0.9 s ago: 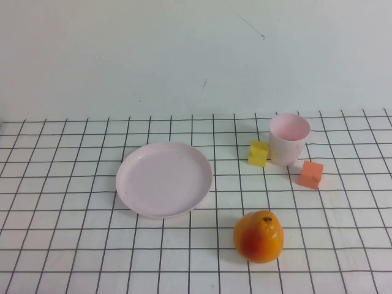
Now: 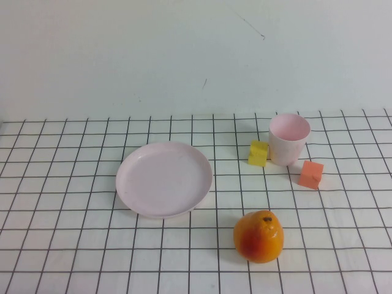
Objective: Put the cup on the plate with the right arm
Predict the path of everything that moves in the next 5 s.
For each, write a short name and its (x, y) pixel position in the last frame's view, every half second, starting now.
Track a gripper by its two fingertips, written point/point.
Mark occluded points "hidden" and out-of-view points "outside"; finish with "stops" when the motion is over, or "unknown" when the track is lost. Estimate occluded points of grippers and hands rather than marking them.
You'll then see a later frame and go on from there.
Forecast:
pink cup: (289, 140) (289, 140) (289, 140) (289, 140) (289, 140) (289, 140) (289, 140) (283, 136) (239, 127) (194, 148) (172, 165)
robot's right gripper: outside outside outside outside outside outside (308, 111)/(328, 104) (304, 129)/(310, 126) (287, 99)/(287, 98) (180, 137)/(180, 136) (183, 152)/(184, 150)

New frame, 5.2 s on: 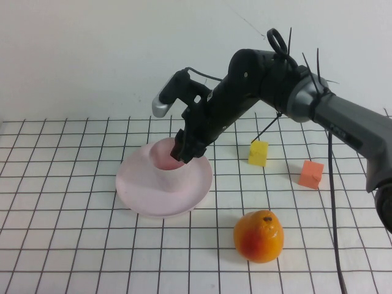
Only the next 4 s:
robot's right gripper: (176, 157)/(183, 145) (201, 98)/(209, 77) outside outside outside outside outside outside outside

